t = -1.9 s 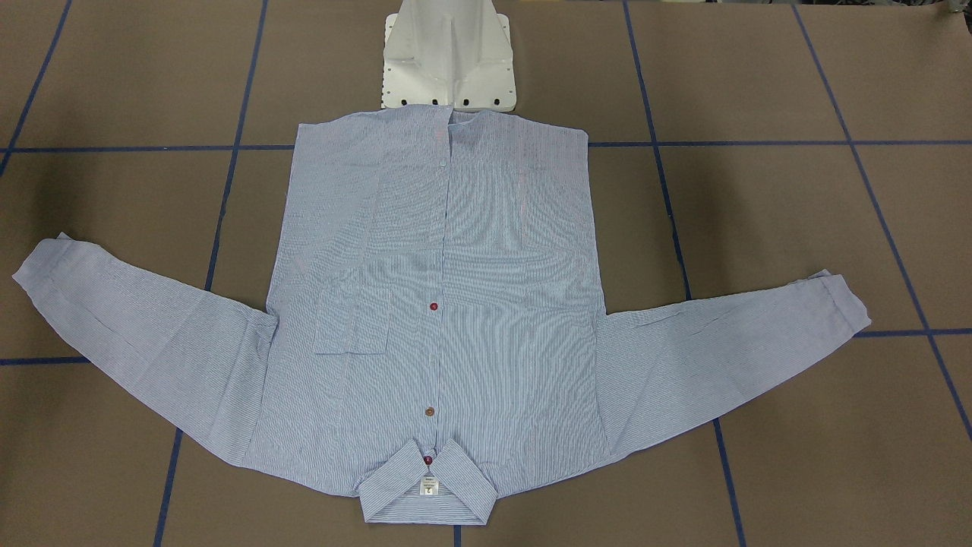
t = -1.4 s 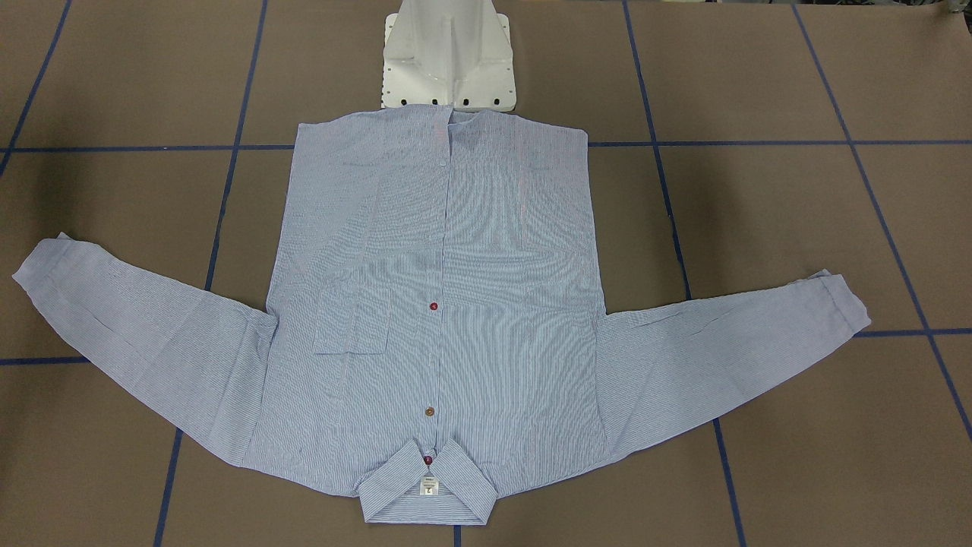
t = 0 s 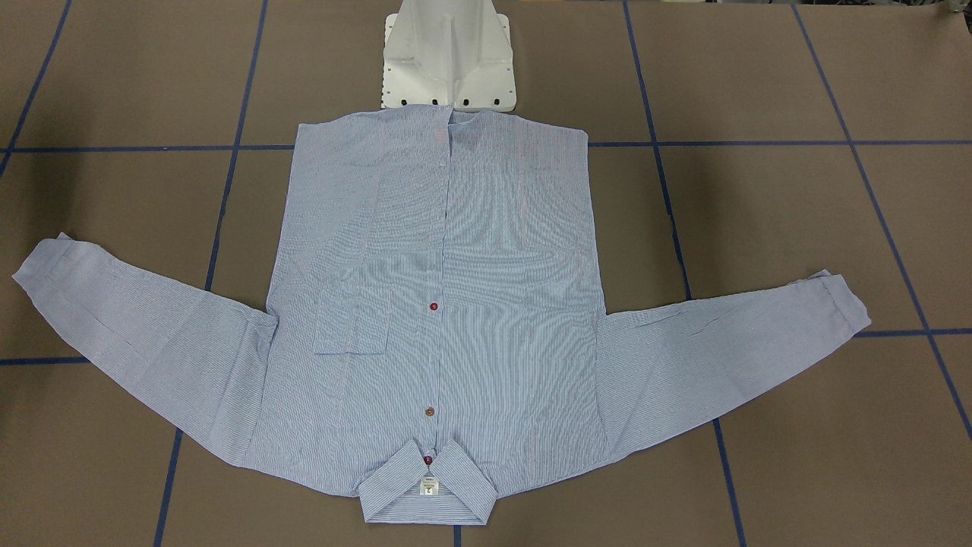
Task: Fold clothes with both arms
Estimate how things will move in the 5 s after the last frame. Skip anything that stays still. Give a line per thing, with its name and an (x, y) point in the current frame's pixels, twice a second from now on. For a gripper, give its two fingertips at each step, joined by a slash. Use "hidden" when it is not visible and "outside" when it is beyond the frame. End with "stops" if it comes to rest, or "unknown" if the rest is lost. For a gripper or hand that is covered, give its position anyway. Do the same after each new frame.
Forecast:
robot's right gripper: outside outside (1, 266)/outside (27, 271)/outside (37, 278)/(1, 263) (39, 284)/(6, 270) (41, 284)/(10, 270) (43, 280)/(21, 270) (40, 268)/(39, 268) (52, 262)/(51, 262) (107, 303)/(107, 303)

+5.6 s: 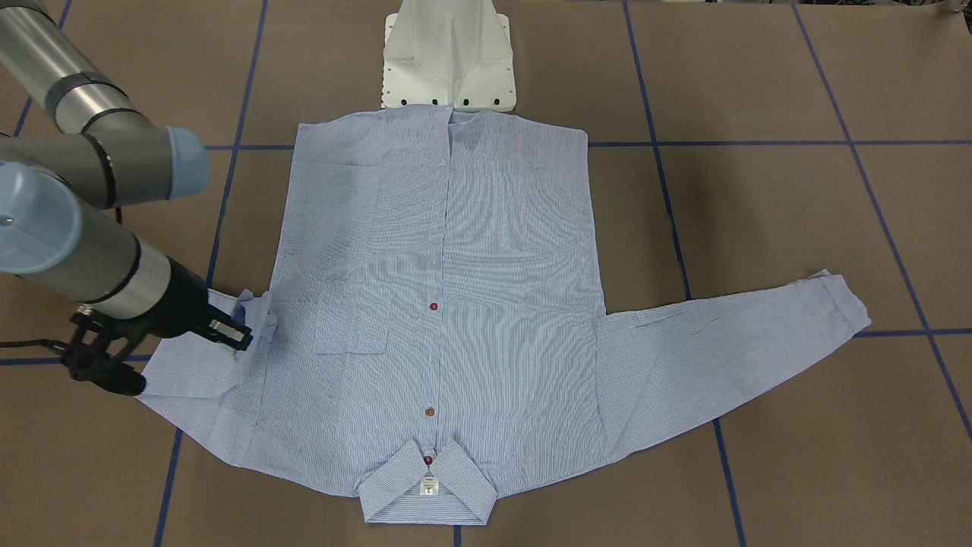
robot's left gripper: outside outside outside outside outside outside/(964, 251) (958, 297)/(905, 285) (893, 312)/(851, 307) (880, 313)/(846, 311) (876, 313)/(845, 311) (872, 313)/(845, 312)
robot's right gripper: (260, 346)/(260, 345) (402, 363)/(401, 362) (485, 354)/(485, 354) (511, 345)/(511, 345) (538, 348)/(523, 344) (578, 347)/(523, 330) (575, 344)/(519, 326) (561, 340)/(506, 322) (560, 339)/(506, 321) (559, 336)/(504, 319) (508, 337)/(456, 317)

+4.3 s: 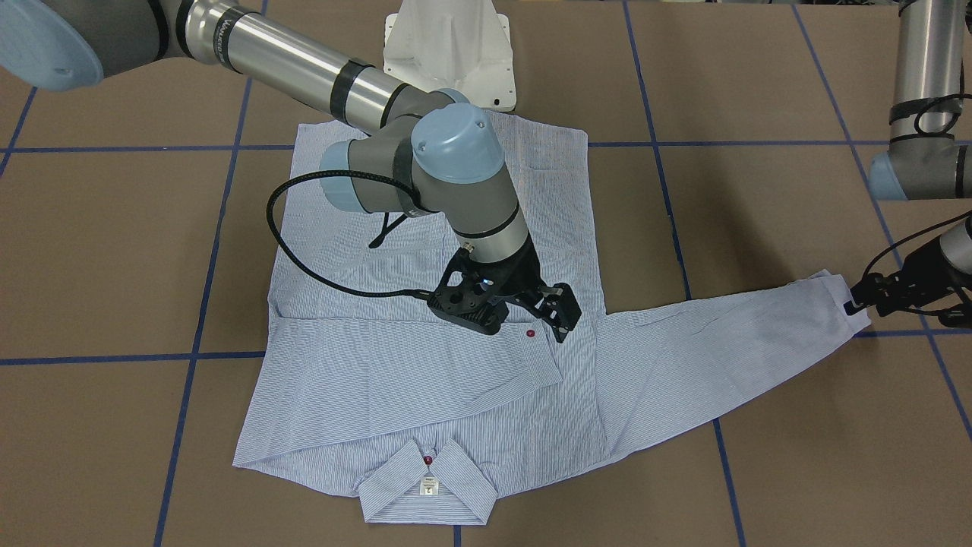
light blue striped shirt: (472, 315) (472, 315) (472, 315) (471, 315) (470, 315) (464, 314) (450, 311) (439, 309) stops
robot's left gripper: (878, 313)/(847, 311) (873, 313)/(844, 312) (869, 314)/(846, 312) (864, 313)/(847, 312) (841, 316)/(841, 316) (765, 334)/(765, 334) (594, 327)/(594, 327) (435, 326)/(435, 326) (334, 320)/(334, 320) (311, 314)/(310, 314) (325, 286)/(278, 299)
robot's right gripper: (560, 338)/(506, 320) (529, 334)/(476, 315) (450, 346)/(401, 323) (382, 349)/(336, 324) (328, 351)/(284, 327) (249, 357)/(205, 336) (147, 355)/(101, 342) (95, 341)/(45, 332) (77, 334)/(27, 326) (74, 332)/(25, 324) (97, 327)/(49, 317)

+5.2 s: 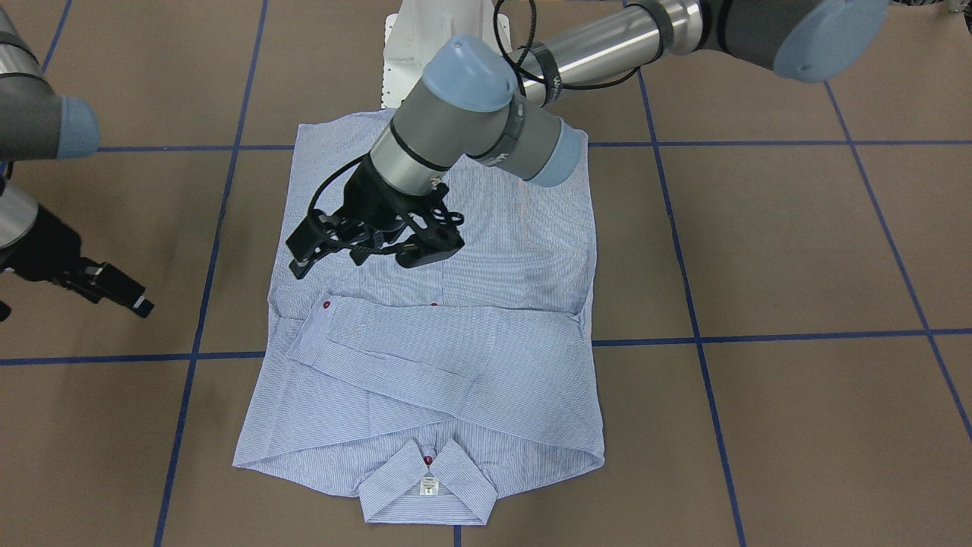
robot's left gripper: (351, 264)/(297, 275) (482, 236)/(434, 233) (562, 229)/(517, 220) (581, 225)/(537, 216) (583, 225)/(539, 216) (583, 225)/(540, 217) (584, 225)/(540, 217) (584, 225)/(540, 217) (584, 225)/(540, 217) (612, 213)/(574, 211) (624, 164)/(593, 170)
robot's right gripper: (141, 314)/(96, 302) (275, 240)/(236, 226) (319, 162)/(287, 150) (318, 140)/(290, 125) (315, 139)/(292, 125) (316, 138)/(294, 124) (317, 136)/(295, 122) (315, 136)/(294, 123) (309, 133)/(303, 129) (307, 127)/(307, 127) (308, 123)/(308, 123)

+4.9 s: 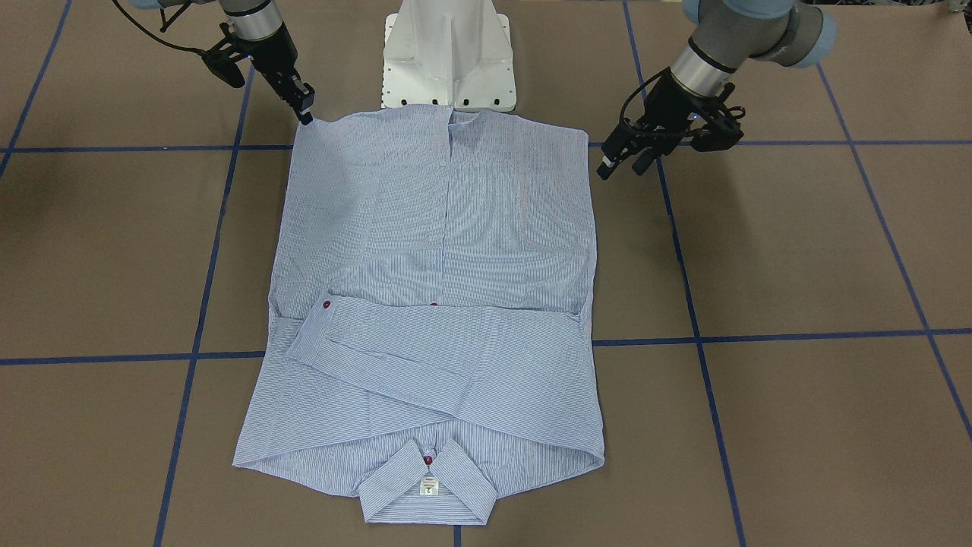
light blue striped shirt: (431, 307) (431, 307) (431, 307) (431, 306) (430, 302) (428, 297) (426, 291) (425, 292) (426, 309) (427, 326) (427, 343)
robot's left gripper: (633, 173)/(600, 177) (602, 140)/(574, 150) (592, 132)/(569, 140) (590, 132)/(570, 140) (581, 138)/(581, 138) (572, 121)/(571, 122) (558, 87)/(558, 87) (564, 81)/(564, 81) (572, 132)/(571, 132) (593, 197)/(593, 197) (607, 272)/(607, 273)
robot's right gripper: (308, 124)/(307, 124) (310, 120)/(310, 120) (311, 120)/(310, 119) (310, 120)/(310, 119) (309, 120)/(308, 119) (303, 113)/(303, 112) (286, 97)/(285, 97) (272, 113)/(271, 113) (273, 142)/(272, 142) (268, 193)/(267, 193) (242, 257)/(242, 256)

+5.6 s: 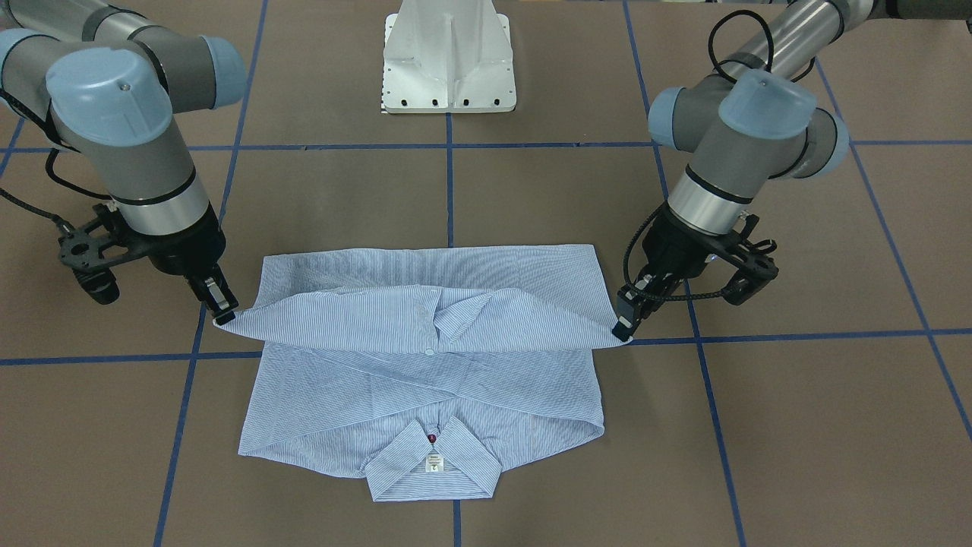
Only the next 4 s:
light blue striped shirt: (428, 365) (429, 368) (430, 371) (431, 374) (431, 374) (431, 374) (431, 374) (431, 374) (416, 348)
robot's left gripper: (619, 338)/(619, 338) (611, 388)/(611, 388) (624, 432)/(622, 433) (647, 431)/(619, 447) (655, 404)/(619, 420) (659, 394)/(623, 409) (662, 391)/(626, 405) (664, 391)/(628, 405) (671, 392)/(637, 407)
robot's right gripper: (227, 319)/(226, 318) (236, 369)/(236, 369) (251, 405)/(250, 403) (268, 434)/(241, 402) (250, 370)/(218, 335) (279, 289)/(245, 265) (292, 275)/(260, 253) (286, 269)/(276, 261) (283, 223)/(283, 223)

